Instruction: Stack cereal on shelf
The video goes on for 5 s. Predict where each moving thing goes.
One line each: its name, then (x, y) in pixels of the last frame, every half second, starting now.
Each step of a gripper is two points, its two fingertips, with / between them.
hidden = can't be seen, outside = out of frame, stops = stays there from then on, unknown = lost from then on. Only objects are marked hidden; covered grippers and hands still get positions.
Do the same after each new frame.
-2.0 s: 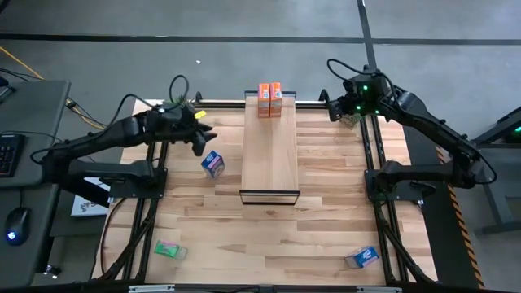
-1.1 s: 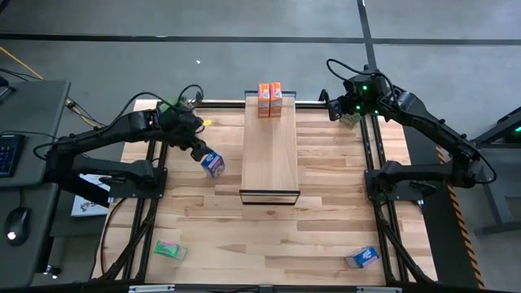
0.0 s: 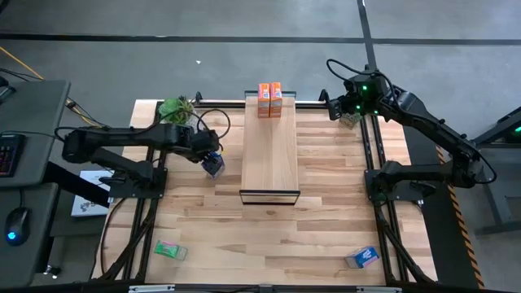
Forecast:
blue cereal box: (213, 164) (213, 164) (213, 164) (213, 165) (212, 164) (209, 160) (217, 144) (263, 131) (268, 129) stops
robot's left gripper: (204, 153)/(215, 162) (206, 158)/(216, 167) (206, 159)/(216, 169) (207, 158)/(218, 167) (208, 157)/(220, 165) (209, 160)/(216, 164) (212, 133)/(218, 139) (258, 125)/(261, 133) (264, 121)/(266, 130) (264, 120)/(267, 129) (263, 114)/(267, 127)

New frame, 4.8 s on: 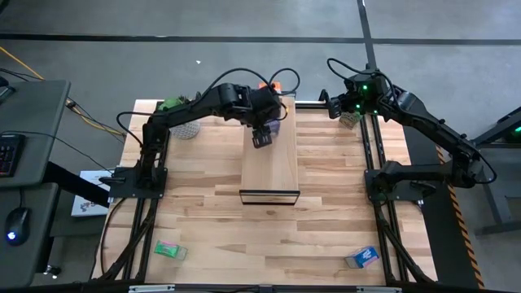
robot's left gripper: (263, 117)/(267, 129) (263, 106)/(268, 118) (252, 98)/(252, 99) (250, 116)/(250, 116) (255, 121)/(255, 121) (254, 133)/(254, 133) (256, 140)/(256, 140) (250, 117)/(250, 117) (257, 128)/(257, 128) (258, 131)/(258, 131) (261, 134)/(261, 134)
robot's right gripper: (330, 100)/(330, 100) (330, 100)/(330, 100) (316, 121)/(316, 121) (290, 130)/(290, 130) (276, 136)/(276, 136) (272, 129)/(272, 129) (274, 126)/(274, 126) (274, 127)/(274, 127) (274, 124)/(274, 124) stops

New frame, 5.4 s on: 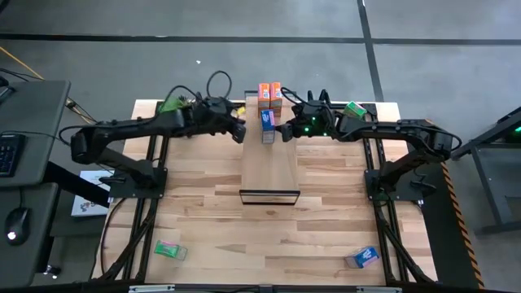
robot's left gripper: (245, 122)/(245, 122) (242, 120)/(242, 120) (244, 122)/(244, 122) (244, 122)/(244, 122) (254, 123)/(254, 123) (256, 123)/(256, 123) (236, 117)/(236, 117) (225, 123)/(225, 123) stops
robot's right gripper: (274, 129)/(274, 129) (273, 130)/(273, 130) (272, 130)/(272, 130) (270, 133)/(270, 133) (270, 137)/(270, 137) (270, 138)/(270, 138) (301, 128)/(301, 128) (330, 109)/(333, 108) (340, 108)/(355, 103) (342, 110)/(357, 105) (342, 116)/(355, 111)

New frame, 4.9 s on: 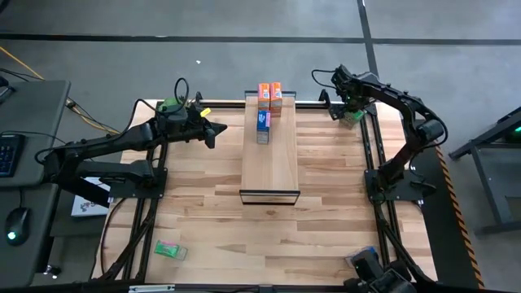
green cereal box: (353, 115) (352, 117) (332, 125) (302, 145) (291, 152) (282, 158) (279, 159) (278, 159) (282, 161) stops
robot's right gripper: (341, 116)/(355, 110) (346, 116)/(353, 113) (335, 123)/(340, 122) (309, 142)/(312, 138) (291, 159)/(294, 152) (286, 159)/(289, 152) (282, 159)/(285, 153) (281, 161)/(285, 154) (276, 161)/(283, 148) (287, 148)/(292, 134) (307, 148)/(308, 147)

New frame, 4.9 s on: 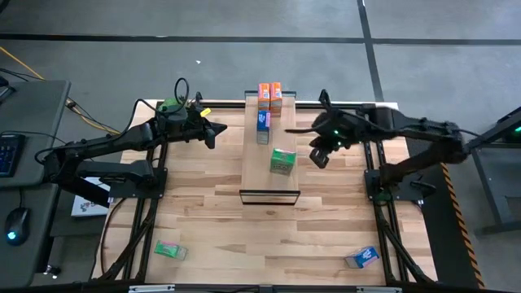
robot's right gripper: (310, 145)/(310, 144) (292, 153)/(292, 153) (290, 164)/(290, 164) (286, 171)/(286, 171) (289, 171)/(289, 171) (287, 161)/(287, 161) (286, 152)/(286, 152) (287, 164)/(287, 164) (285, 155)/(285, 155) (284, 148)/(284, 148) (293, 135)/(293, 135)

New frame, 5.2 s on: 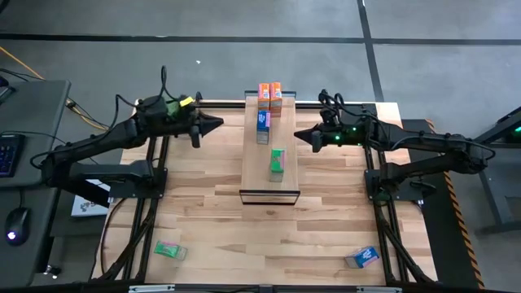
green cereal box: (171, 250) (171, 250) (171, 250) (171, 250) (171, 250) (171, 250) (171, 250) (173, 238) (210, 191) (242, 164) (255, 161)
robot's left gripper: (223, 120)/(224, 121) (230, 124)/(229, 135) (203, 180)/(198, 196) (173, 225)/(167, 246) (171, 239)/(165, 260) (174, 244)/(168, 263) (172, 244)/(167, 260) (167, 243)/(164, 253) (208, 176)/(209, 184) (243, 156)/(245, 165) (252, 155)/(253, 165)

